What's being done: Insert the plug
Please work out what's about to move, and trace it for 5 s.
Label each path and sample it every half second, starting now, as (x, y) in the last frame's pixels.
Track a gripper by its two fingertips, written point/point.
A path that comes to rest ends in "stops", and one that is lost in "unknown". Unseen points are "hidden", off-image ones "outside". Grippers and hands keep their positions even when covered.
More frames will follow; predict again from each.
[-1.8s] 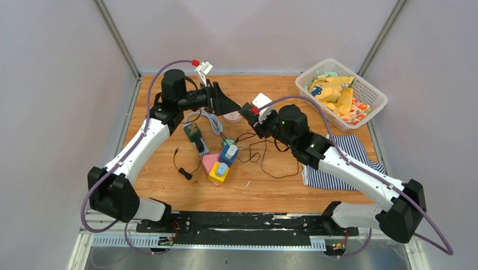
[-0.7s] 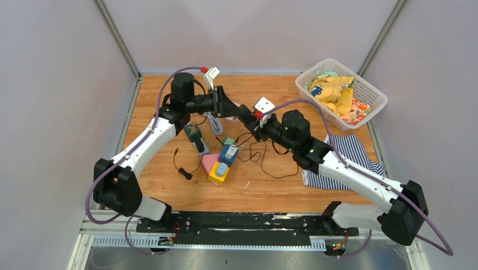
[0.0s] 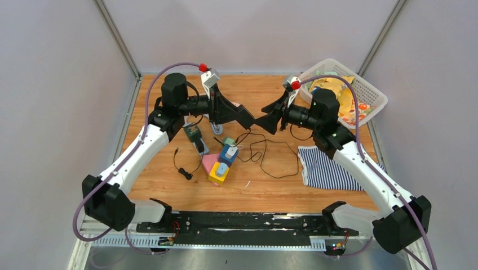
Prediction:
black plug adapter: (244, 117) (249, 128) (255, 98) (276, 70) (279, 70) (270, 79) (263, 92) (257, 105) (258, 107) (261, 106) (261, 103)
round pink power socket: (232, 113) (232, 113) (232, 113) (232, 113) (232, 113) (233, 111) (236, 107) (239, 103) stops
robot's left gripper: (240, 112)/(242, 116) (245, 120)/(246, 126) (216, 77)/(236, 83) (197, 91)/(215, 85) (205, 95)/(220, 89) (213, 100)/(223, 96) (224, 111)/(231, 108) (239, 112)/(247, 109) (237, 94)/(246, 89) (236, 91)/(243, 88) (246, 99)/(252, 96)
robot's right gripper: (253, 120)/(261, 110) (248, 126)/(248, 124) (259, 86)/(262, 82) (272, 70)/(276, 66) (307, 33)/(313, 30) (262, 87)/(264, 82) (254, 105)/(256, 100) (255, 108)/(257, 103) (257, 110)/(258, 105) (261, 108)/(263, 103) (262, 106)/(263, 101)

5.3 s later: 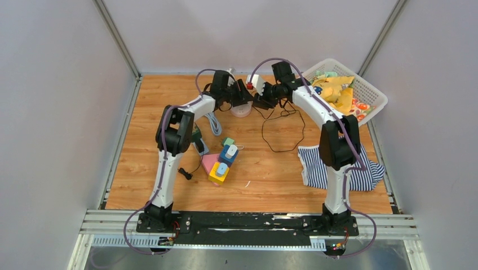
black plug adapter: (261, 102) (253, 97) (254, 101) (258, 108) (255, 109) (250, 109) (249, 109) (250, 110) (251, 111) stops
robot's left gripper: (247, 102)/(254, 98) (234, 94)/(243, 90) (241, 96)/(249, 93) (253, 105)/(260, 102) (230, 81)/(238, 76) (227, 98)/(235, 95) (231, 107)/(237, 104) (232, 108)/(238, 105) stops
robot's right gripper: (261, 104)/(262, 100) (254, 99)/(255, 94) (254, 105)/(255, 100) (258, 111)/(259, 106) (254, 106)/(255, 100) (247, 110)/(248, 105) (248, 112)/(249, 107) (251, 111)/(251, 106) (251, 112)/(252, 108) (252, 114)/(253, 109) (254, 115)/(255, 110)

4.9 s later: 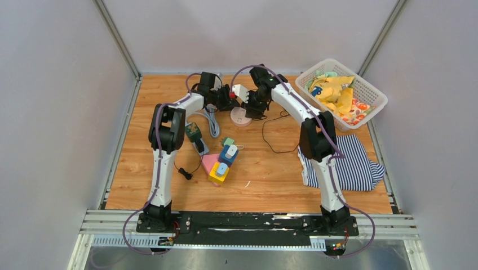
robot's right gripper: (254, 115)/(254, 110) (253, 116)/(254, 111) (255, 117)/(256, 113) (255, 116)/(256, 112) (254, 116)/(255, 111) (253, 115)/(253, 110) (252, 114)/(253, 110) (251, 113)/(252, 109) (249, 112)/(250, 107) (249, 109)/(250, 105) (244, 108)/(248, 98)

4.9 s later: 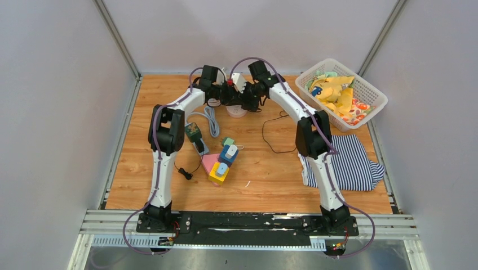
black plug adapter: (249, 105) (249, 104) (253, 95) (259, 93) (259, 92) (261, 92) (271, 100) (279, 103) (281, 94) (272, 97) (271, 96)
round pink power socket: (236, 108) (236, 107) (238, 102) (238, 101) (238, 101) (240, 99) (246, 103) (250, 106) stops
robot's left gripper: (241, 104)/(243, 103) (241, 103)/(242, 102) (234, 106)/(235, 105) (232, 104)/(236, 101) (226, 97)/(233, 93) (229, 95)/(236, 91) (239, 108)/(246, 105) (247, 121)/(254, 118) (244, 110)/(253, 108) (261, 91)/(268, 92) (262, 91)/(265, 91)
robot's right gripper: (244, 109)/(247, 99) (253, 100)/(260, 93) (251, 90)/(259, 92) (251, 89)/(260, 89) (256, 87)/(266, 81) (260, 97)/(266, 93) (269, 105)/(276, 100) (280, 103)/(287, 97) (288, 94)/(296, 87) (271, 104)/(277, 94) (269, 102)/(276, 93)

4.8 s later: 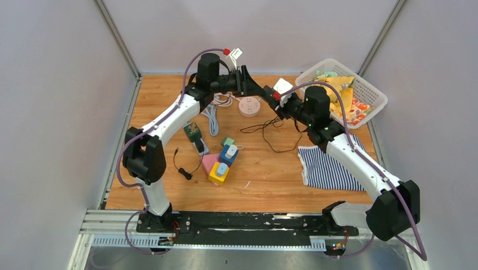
black plug adapter: (270, 95) (272, 98) (273, 101) (272, 105) (276, 105) (296, 96) (304, 86) (277, 95) (266, 104) (264, 109) (277, 107)
round pink power socket: (249, 107) (249, 107) (249, 107) (249, 107) (249, 107) (249, 107) (249, 107) (244, 114) (234, 125) stops
robot's left gripper: (262, 93)/(266, 92) (262, 91)/(264, 90) (266, 97)/(267, 98) (266, 99)/(267, 102) (258, 92)/(263, 96) (236, 88)/(245, 88) (235, 92)/(244, 91) (239, 100)/(245, 99) (240, 113)/(248, 109) (228, 109)/(238, 107) (227, 113)/(236, 112)
robot's right gripper: (269, 103)/(276, 94) (268, 103)/(275, 94) (271, 105)/(281, 93) (270, 105)/(273, 99) (269, 100)/(271, 97) (295, 95)/(301, 94) (302, 81)/(309, 79) (286, 96)/(291, 91) (269, 109)/(274, 105) (263, 117)/(268, 112) (272, 114)/(276, 109)

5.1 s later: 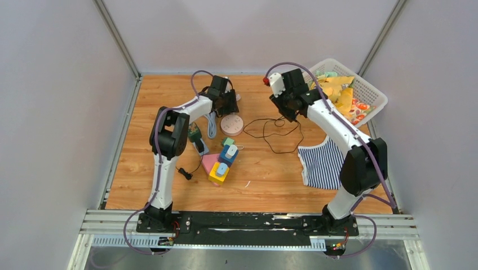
black plug adapter: (282, 107) (308, 99) (306, 108) (287, 116) (269, 125) (267, 127) stops
round pink power socket: (232, 125) (243, 127) (256, 134) stops
robot's left gripper: (230, 112)/(238, 110) (251, 114)/(251, 114) (267, 123)/(269, 123) (252, 102)/(261, 102) (244, 117)/(251, 116) (245, 123)/(251, 122) (246, 125)/(250, 125) (247, 126)/(252, 125) (250, 118)/(256, 116) (251, 122)/(257, 120) (242, 114)/(249, 112)
robot's right gripper: (283, 111)/(288, 106) (308, 102)/(315, 98) (306, 112)/(311, 107) (287, 123)/(289, 117) (266, 128)/(265, 122) stops

